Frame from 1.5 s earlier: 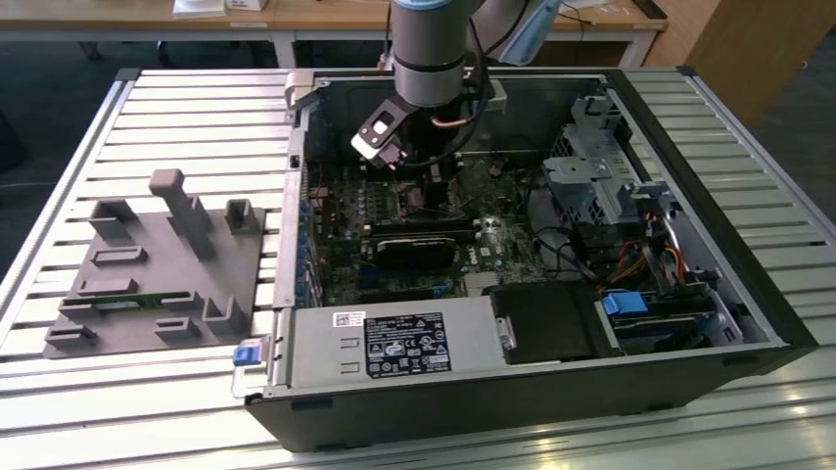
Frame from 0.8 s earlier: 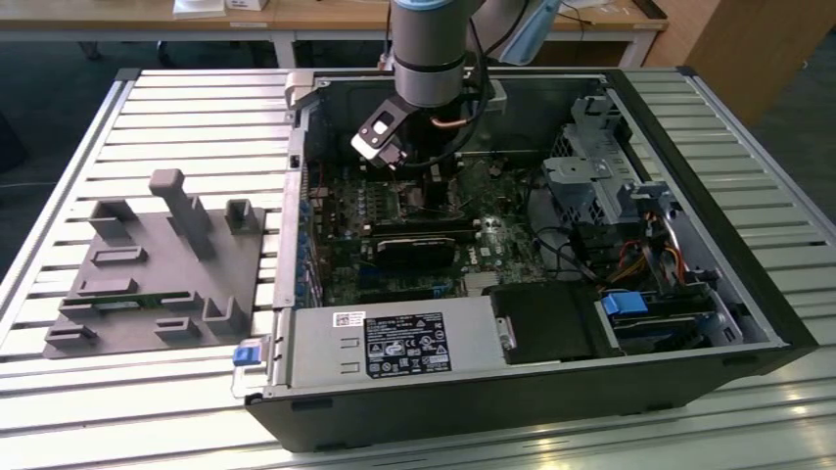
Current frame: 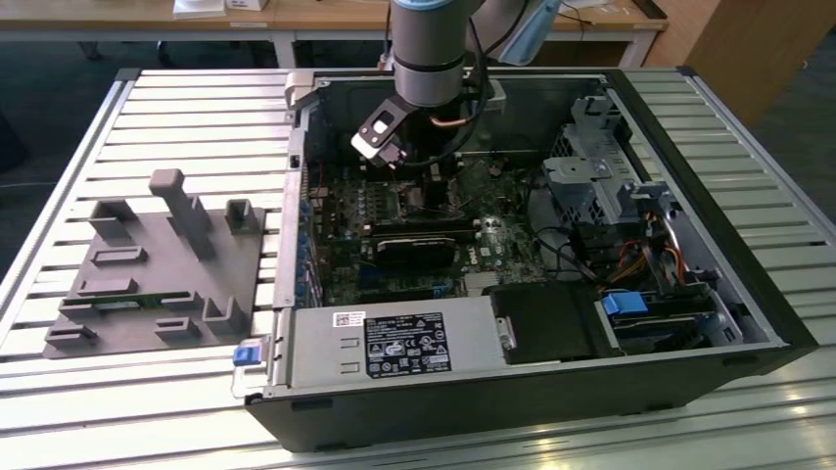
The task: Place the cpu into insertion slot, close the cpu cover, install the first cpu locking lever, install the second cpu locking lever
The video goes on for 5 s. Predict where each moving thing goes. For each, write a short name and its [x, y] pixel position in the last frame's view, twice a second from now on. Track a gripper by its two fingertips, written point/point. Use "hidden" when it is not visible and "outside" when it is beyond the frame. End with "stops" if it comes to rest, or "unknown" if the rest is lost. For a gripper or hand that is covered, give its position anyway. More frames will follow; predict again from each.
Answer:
gripper: [439, 235]/[432, 208] [439, 234]/[432, 207] [439, 232]/[432, 205] [439, 229]/[432, 202] [438, 226]/[433, 206] [437, 222]/[434, 212] [436, 217]/[436, 216] stops

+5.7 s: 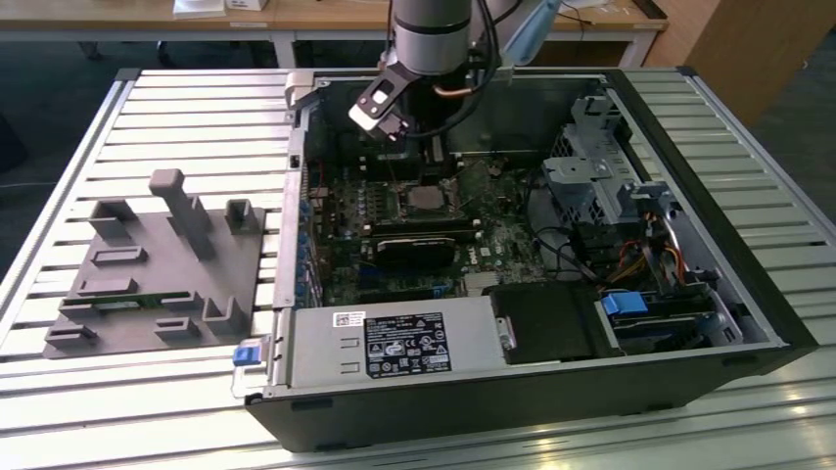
gripper: [436, 207]/[436, 206] [437, 200]/[436, 199] [437, 192]/[437, 192] [438, 195]/[437, 194] [440, 198]/[440, 197] [448, 196]/[447, 195] stops

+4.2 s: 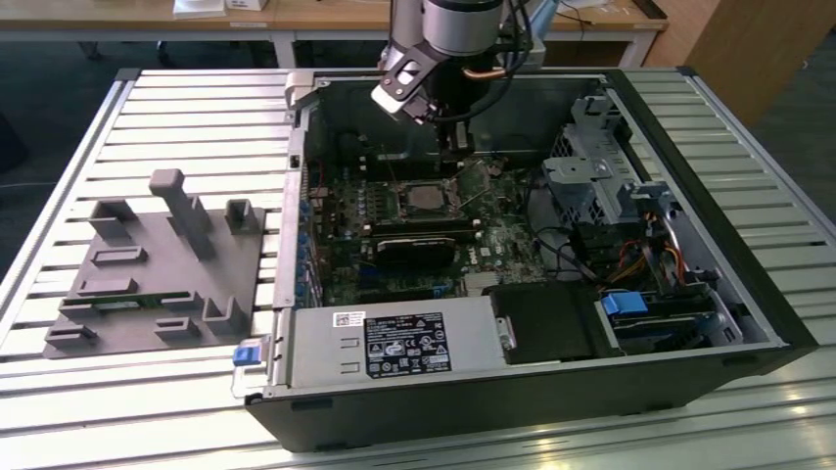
gripper: [453, 195]/[453, 194] [454, 195]/[454, 194] [454, 195]/[454, 194] [454, 195]/[454, 194] [456, 195]/[456, 194] [460, 194]/[460, 193] [467, 194]/[466, 193] [470, 193]/[470, 192] [474, 193]/[474, 192] [478, 192]/[477, 191] [481, 190]/[480, 189]

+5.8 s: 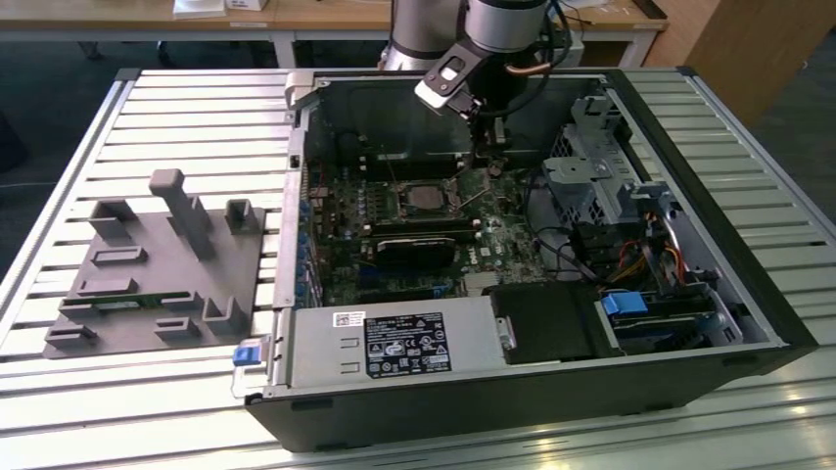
gripper: [485, 187]/[485, 186] [486, 187]/[486, 186] [488, 187]/[488, 186] [493, 188]/[493, 186] [499, 187]/[499, 186] [502, 187]/[502, 186] [507, 186]/[507, 185] [510, 186]/[509, 186] [510, 189]/[509, 188] [507, 191]/[507, 190] [502, 192]/[502, 191]

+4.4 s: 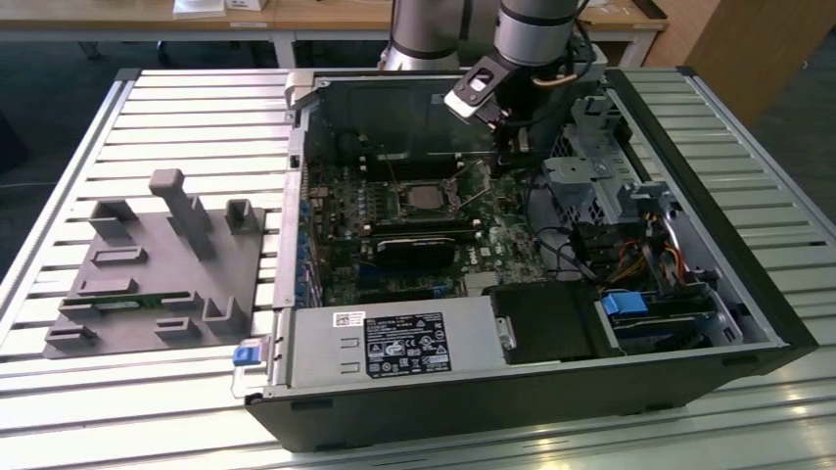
metal cpu locking lever: [470, 201] [469, 199] [467, 198] [466, 197] [463, 196] [458, 194] [454, 193] [451, 192] [448, 192] stops
gripper: [508, 191]/[508, 190] [503, 192]/[503, 191] [499, 192]/[499, 191] [496, 193]/[496, 192] [489, 194]/[488, 193] [479, 195]/[478, 194] [471, 196]/[471, 195] [465, 197]/[465, 196] [461, 201]/[461, 200] [456, 204]/[455, 203] [451, 205]/[451, 204]

